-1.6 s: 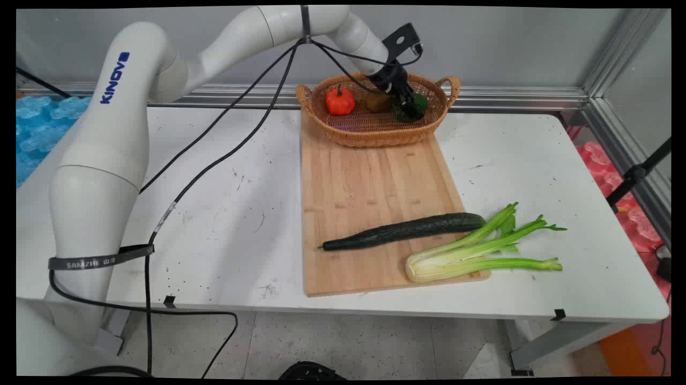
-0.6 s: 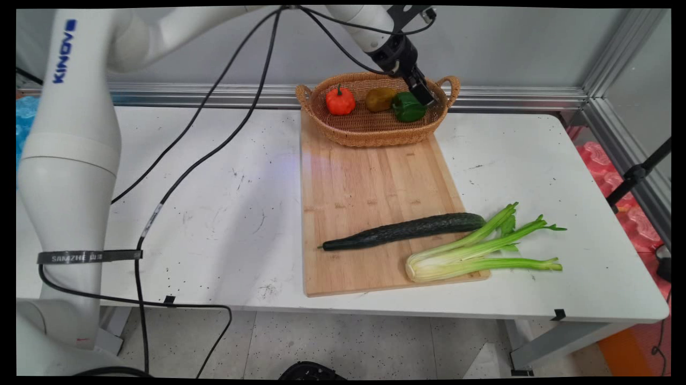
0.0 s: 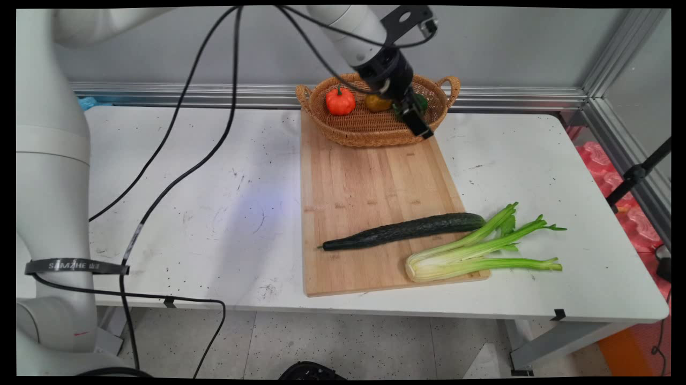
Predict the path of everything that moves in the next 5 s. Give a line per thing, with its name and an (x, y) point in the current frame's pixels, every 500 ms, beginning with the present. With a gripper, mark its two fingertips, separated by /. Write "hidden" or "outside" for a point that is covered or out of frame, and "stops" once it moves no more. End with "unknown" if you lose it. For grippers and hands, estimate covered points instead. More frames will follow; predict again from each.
long dark green cucumber: (403, 230) (403, 230) (403, 230) (403, 230) (403, 230) (403, 230) (403, 230) (403, 230) (404, 226) (407, 220) (411, 204)
black two-finger gripper: (428, 136)/(419, 106) (398, 172)/(393, 138) (369, 209)/(367, 171) (364, 233)/(362, 193) (373, 240)/(370, 202) (389, 246)/(381, 209) (396, 249)/(386, 214) (397, 250)/(387, 217) (395, 239)/(390, 222) (398, 233)/(393, 217) (401, 216)/(396, 201)

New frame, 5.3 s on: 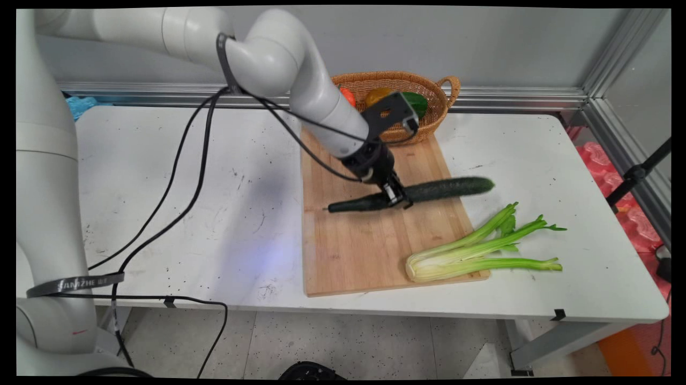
long dark green cucumber: (413, 194) (419, 165) (426, 137) (429, 116) (427, 108) (421, 106) (414, 101) (409, 96) stops
black two-finger gripper: (403, 205)/(398, 190) (409, 176)/(403, 162) (415, 147)/(409, 133) (416, 126)/(411, 112) (413, 119)/(408, 105) (407, 116)/(402, 102) (400, 110)/(395, 97) (395, 105)/(391, 93) (394, 103)/(390, 91) stops

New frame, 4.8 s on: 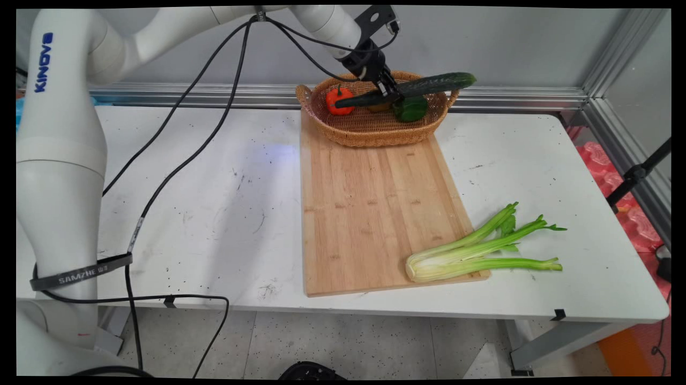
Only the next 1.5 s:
long dark green cucumber: (406, 90) (405, 99) (403, 107) (402, 114)
black two-finger gripper: (392, 99)/(388, 88) (388, 104)/(390, 93) (384, 109)/(392, 99) (381, 113)/(393, 104)

